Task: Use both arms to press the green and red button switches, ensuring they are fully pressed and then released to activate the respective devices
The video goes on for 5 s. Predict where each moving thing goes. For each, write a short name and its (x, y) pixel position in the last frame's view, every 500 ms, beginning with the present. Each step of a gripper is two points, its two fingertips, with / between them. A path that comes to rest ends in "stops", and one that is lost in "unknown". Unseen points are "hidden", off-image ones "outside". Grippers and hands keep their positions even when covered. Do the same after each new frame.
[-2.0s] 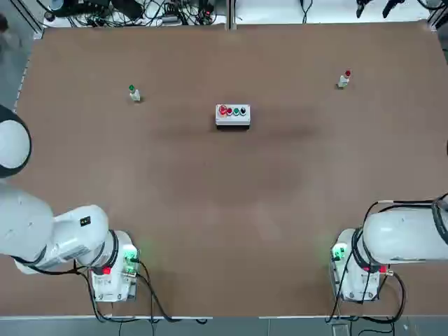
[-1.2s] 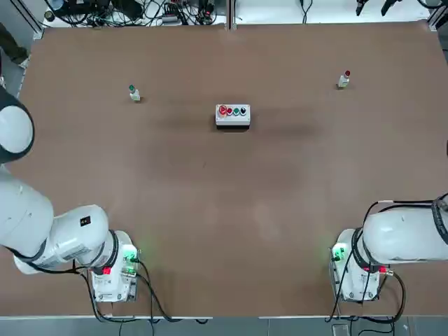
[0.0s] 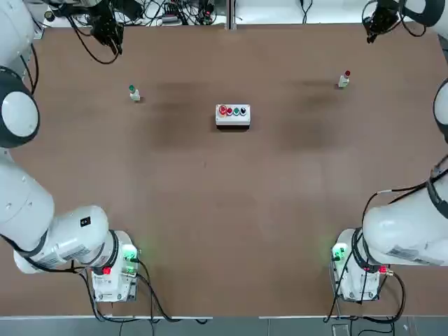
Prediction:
left gripper: (118, 54)/(121, 53) (121, 66)/(125, 65) (125, 77)/(128, 77) (128, 84)/(130, 83) (128, 87)/(131, 86) (129, 89)/(132, 88) stops
right gripper: (368, 43)/(372, 43) (361, 53)/(364, 53) (353, 64)/(356, 64) (347, 73)/(350, 73) (345, 75)/(348, 76) stops

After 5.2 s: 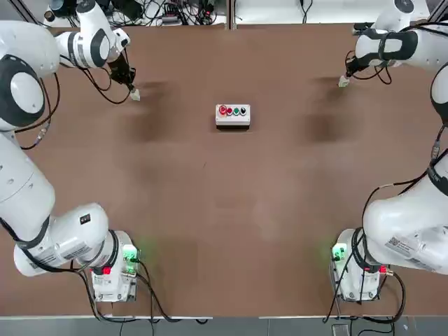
left gripper: (131, 90)/(134, 90) (130, 90)/(134, 89) (126, 85)/(129, 83) (114, 67)/(123, 66) outside outside outside outside outside outside outside
right gripper: (346, 76)/(349, 77) (346, 77)/(349, 78) (346, 77)/(349, 78) (347, 77)/(350, 77) (347, 76)/(351, 77) (347, 75)/(352, 76) (346, 72)/(353, 73) (345, 67)/(355, 68) (344, 62)/(357, 63) (349, 53)/(367, 54) (357, 41)/(382, 42)

